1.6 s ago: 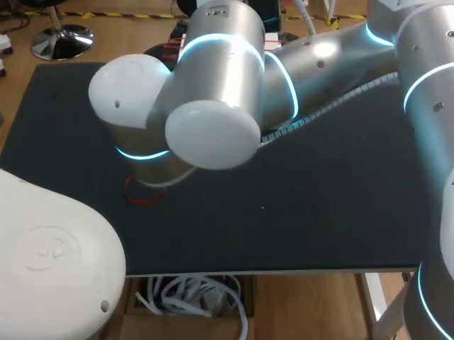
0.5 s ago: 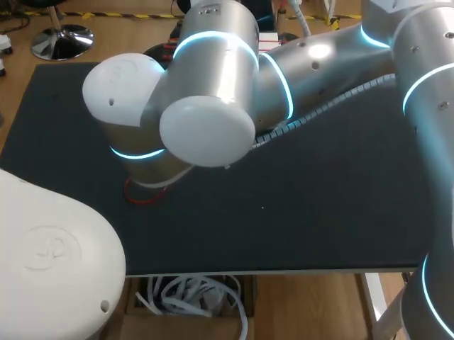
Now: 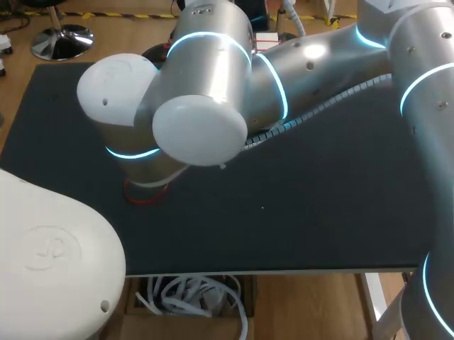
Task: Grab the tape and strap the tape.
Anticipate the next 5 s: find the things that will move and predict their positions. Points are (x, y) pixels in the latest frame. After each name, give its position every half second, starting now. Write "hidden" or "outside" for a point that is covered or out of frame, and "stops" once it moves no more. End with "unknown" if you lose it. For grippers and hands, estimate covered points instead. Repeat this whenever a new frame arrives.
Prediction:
robot's left gripper: outside outside outside outside outside outside outside outside outside outside (170, 4)

